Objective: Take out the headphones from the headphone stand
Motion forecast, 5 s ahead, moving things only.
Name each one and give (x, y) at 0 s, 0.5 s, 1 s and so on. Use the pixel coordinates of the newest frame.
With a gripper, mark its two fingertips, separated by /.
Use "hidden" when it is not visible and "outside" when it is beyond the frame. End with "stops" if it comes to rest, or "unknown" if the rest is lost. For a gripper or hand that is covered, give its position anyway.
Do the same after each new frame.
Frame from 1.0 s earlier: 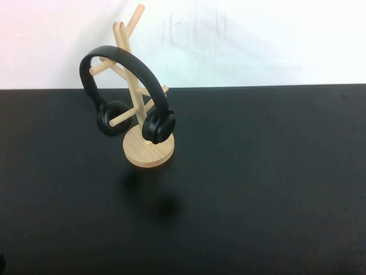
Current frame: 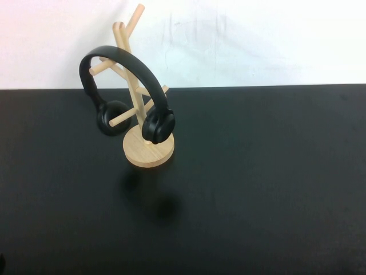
black headphones: (128, 95) (128, 95) (128, 95) (128, 95) (128, 95) (128, 95) (127, 95) (126, 95) (123, 94) (117, 83) (112, 69)
robot's left gripper: outside outside outside (23, 218)/(23, 218) (66, 119)/(66, 119) (55, 62)/(78, 86) (79, 65)/(95, 90) (80, 37)/(99, 63) (92, 48)/(103, 63) (98, 42)/(100, 45) (78, 22)/(81, 25)

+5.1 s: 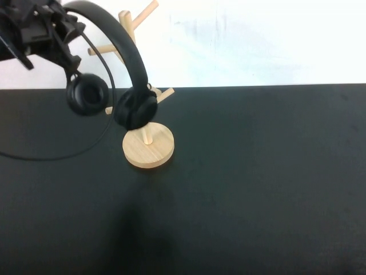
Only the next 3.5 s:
black headphones: (110, 66) (150, 136) (220, 185) (213, 190) (215, 198) stops
robot's left gripper: (78, 25)/(82, 28) (108, 122)/(111, 124) (181, 171)/(184, 172) (172, 176)/(175, 177) (172, 173)/(188, 183) (190, 116)/(191, 116) (136, 157)/(136, 158) (134, 162)/(134, 162)

